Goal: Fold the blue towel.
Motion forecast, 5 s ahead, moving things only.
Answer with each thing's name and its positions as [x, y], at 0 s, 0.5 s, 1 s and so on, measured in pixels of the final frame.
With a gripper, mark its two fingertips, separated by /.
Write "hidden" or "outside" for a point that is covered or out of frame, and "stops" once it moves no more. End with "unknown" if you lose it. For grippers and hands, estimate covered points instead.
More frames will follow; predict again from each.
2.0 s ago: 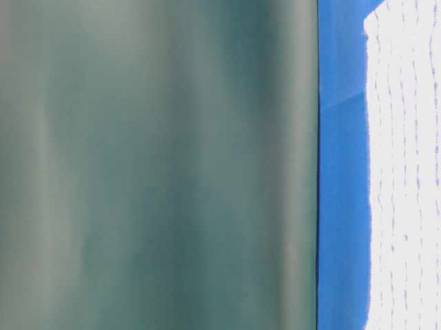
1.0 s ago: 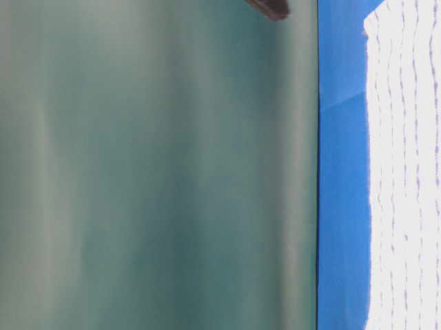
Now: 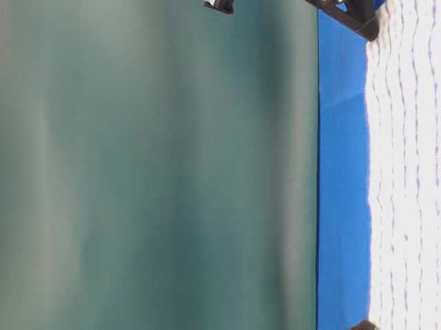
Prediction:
white towel with blue stripes: [416, 172] [415, 172] [403, 171] [398, 171] [395, 165] [406, 165] [433, 162] [437, 168] stops
left gripper: [378, 329]/[368, 321] [370, 325]/[365, 318] [331, 319]/[326, 315] [316, 326]/[310, 322] outside outside outside outside outside [366, 329]/[361, 326] [422, 329]/[418, 328]
right gripper: [378, 32]/[372, 40] [373, 32]/[367, 38] [334, 27]/[328, 33] [336, 18]/[329, 25] outside outside outside outside outside [371, 0]/[366, 3] [419, 1]/[414, 4]

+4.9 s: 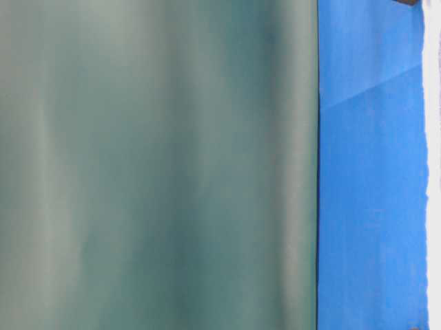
white towel with blue stripes: [437, 168] [437, 168] [423, 165] [400, 157] [377, 148] [358, 123] [354, 45] [357, 59] [387, 125] [391, 148] [400, 161]
left gripper: [418, 329]/[414, 328] [438, 329]/[434, 328] outside outside outside [327, 126]/[320, 119] [319, 9]/[309, 5] [332, 15]/[323, 14] [393, 93]/[381, 87] [420, 123]/[407, 117] [436, 142]/[422, 135]
right gripper: [418, 1]/[412, 5] [427, 0]/[422, 1] [387, 1]/[381, 5] [336, 34]/[330, 39] [284, 67]/[278, 72] [240, 93]/[234, 99] [233, 89]/[227, 95] [248, 103]/[243, 109] [282, 146]/[277, 151] [290, 165]/[285, 171] [301, 180]/[296, 186]

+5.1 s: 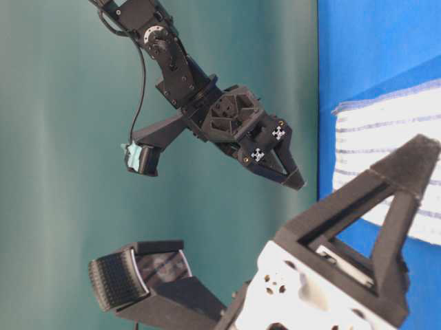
white towel with blue stripes: [403, 162] [403, 162] [403, 162] [403, 162] [403, 162] [403, 162] [402, 162] [399, 161] [394, 161] [399, 160] [408, 158]
left gripper: [438, 144]/[424, 137] [298, 178]/[287, 172] [272, 198]/[262, 193] [273, 208]/[265, 203] [300, 200]/[293, 196] [339, 193]/[334, 189] [348, 195]/[344, 189] [344, 193]/[340, 189] [337, 196]/[333, 191] [359, 200]/[353, 195] [391, 205]/[383, 199]
right gripper: [304, 183]/[298, 189] [275, 141]/[269, 146] [271, 103]/[262, 109] [277, 97]/[270, 103] [307, 114]/[301, 119] [340, 122]/[334, 127] [351, 120]/[345, 126] [346, 119]/[340, 126] [334, 119]/[328, 125] [346, 112]/[339, 118] [367, 102]/[359, 108]

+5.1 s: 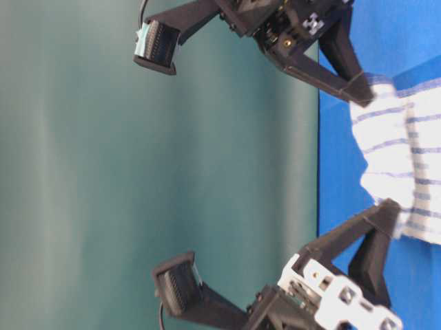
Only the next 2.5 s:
white towel with blue stripes: [411, 158] [424, 155] [427, 155] [429, 159] [429, 162] [429, 164]
left gripper: [399, 206]/[391, 200] [439, 215]/[429, 208] [440, 227]/[440, 221] [440, 234]/[440, 226] [421, 253]/[399, 232] [402, 272]/[357, 238]
right gripper: [373, 99]/[365, 106] [413, 85]/[403, 95] [424, 80]/[414, 91] [440, 82]/[433, 91] [420, 72]/[395, 92] [399, 62]/[357, 93]

